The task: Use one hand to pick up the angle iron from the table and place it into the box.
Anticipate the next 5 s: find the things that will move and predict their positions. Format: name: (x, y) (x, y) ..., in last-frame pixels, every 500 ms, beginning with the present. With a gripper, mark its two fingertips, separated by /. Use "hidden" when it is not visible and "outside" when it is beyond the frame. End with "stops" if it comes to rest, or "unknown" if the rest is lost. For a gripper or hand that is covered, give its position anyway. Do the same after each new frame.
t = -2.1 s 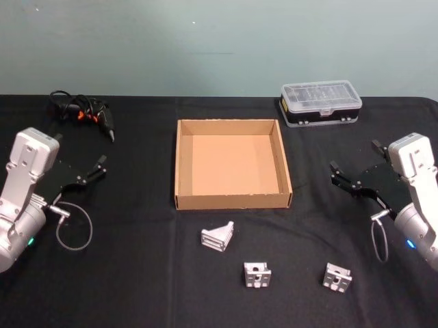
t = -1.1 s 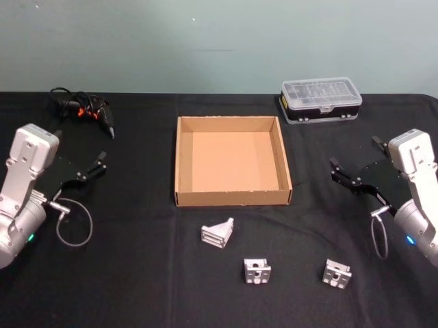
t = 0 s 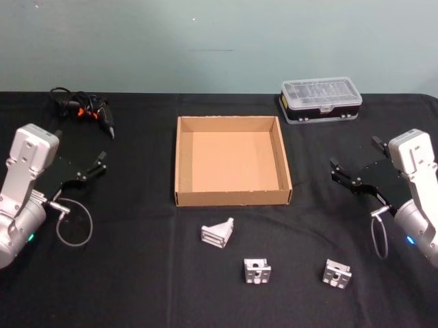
silver angle bracket: (337, 276) (337, 276) (337, 276) (337, 276) (337, 276) (337, 276) (337, 276) (337, 276) (337, 277) (332, 262) (319, 221)
robot's right gripper: (335, 163)/(374, 142) (337, 160)/(377, 140) (342, 154)/(382, 132) (329, 181)/(358, 150) (326, 261)/(343, 223) (335, 292)/(349, 253) (325, 297)/(340, 258) (327, 299)/(342, 260) (332, 284)/(342, 261) (338, 275)/(340, 269) (341, 257)/(342, 253)

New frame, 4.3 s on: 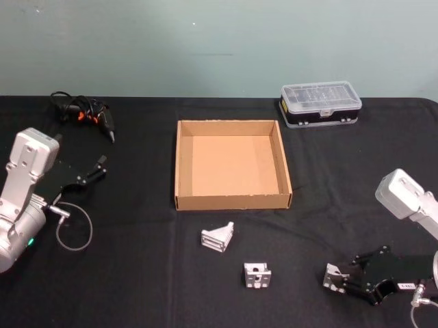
silver angle bracket: (337, 279) (324, 237) (312, 196) (296, 160) (270, 153) (258, 158) (258, 165) (257, 170) (256, 174) stops
robot's right gripper: (336, 278)/(341, 266) (339, 270)/(340, 267) (336, 221)/(338, 218) (296, 161)/(298, 158) (270, 153)/(272, 150) (256, 158)/(258, 156) (256, 162)/(257, 160) (254, 166)/(256, 164) (252, 164)/(263, 152) (261, 150)/(286, 127) (278, 154)/(304, 121)

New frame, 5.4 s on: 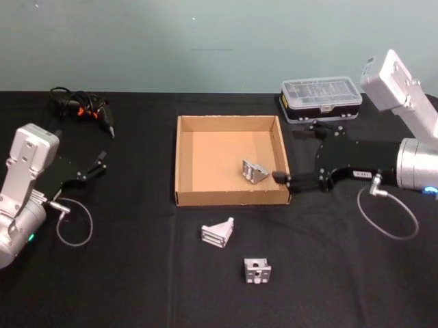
silver angle bracket: (257, 273) (257, 273) (257, 273) (257, 273) (257, 273) (257, 273) (259, 269) (246, 231) (230, 185) (220, 161) (219, 172)
robot's right gripper: (278, 176)/(296, 134) (271, 257)/(275, 210) (265, 285)/(267, 238) (258, 300)/(260, 253) (257, 299)/(260, 256) (258, 285)/(260, 262) (262, 276)/(262, 270) (260, 229)/(262, 223) (236, 168)/(238, 163) (215, 160)/(218, 156) (214, 168)/(217, 164)

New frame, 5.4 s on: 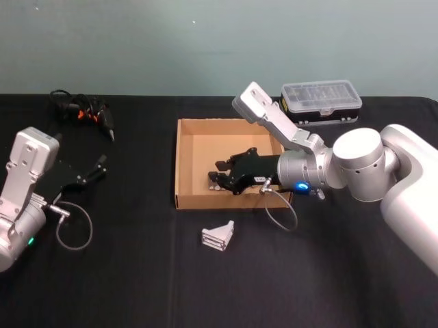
robot's right gripper: (214, 173)/(218, 166) (217, 157)/(234, 137) (231, 147)/(259, 118) (234, 186)/(258, 151) (235, 235)/(256, 198) (239, 256)/(259, 220) (229, 254)/(250, 219) (219, 248)/(240, 213) (213, 246)/(233, 212) (211, 246)/(228, 217) (212, 239)/(222, 221)

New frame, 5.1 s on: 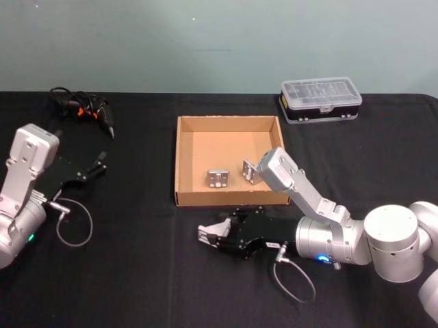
silver angle bracket: (215, 233) (227, 184) (239, 141) (229, 131) (219, 139) (221, 147) (223, 154) (225, 159) stops
robot's right gripper: (212, 239)/(222, 220) (218, 198)/(231, 179) (238, 138)/(254, 123) (224, 133)/(239, 121) (215, 140)/(229, 128) (215, 152)/(229, 140) (215, 155)/(235, 138) (217, 142)/(244, 119) (250, 125)/(283, 98) (296, 133)/(334, 108) (303, 137)/(341, 112)

